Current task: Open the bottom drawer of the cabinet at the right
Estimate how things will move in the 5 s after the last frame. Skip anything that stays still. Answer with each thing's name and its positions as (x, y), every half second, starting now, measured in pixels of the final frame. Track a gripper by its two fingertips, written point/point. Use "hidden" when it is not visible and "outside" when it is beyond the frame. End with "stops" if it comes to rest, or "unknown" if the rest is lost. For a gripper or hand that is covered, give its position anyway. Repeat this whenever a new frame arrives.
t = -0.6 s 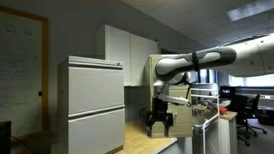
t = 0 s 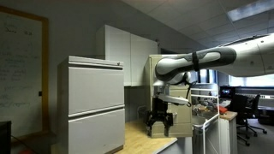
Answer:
gripper: (166, 135)/(150, 135) (170, 133)/(155, 131) (174, 123)/(162, 117) (176, 118)/(167, 109) (176, 119)/(171, 109) (178, 117)/(174, 107) (175, 120)/(171, 111) (174, 123)/(170, 116) (171, 117)/(169, 115) stops

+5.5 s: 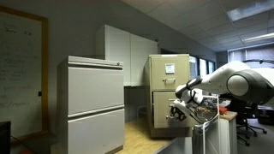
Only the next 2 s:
beige filing cabinet drawer: (174, 110) (177, 112) (180, 116) (184, 120) (185, 121)
gripper: (174, 121)/(172, 119) (178, 125)/(176, 123) (183, 132)/(180, 129) (195, 143)/(184, 134) (195, 133)/(180, 126)

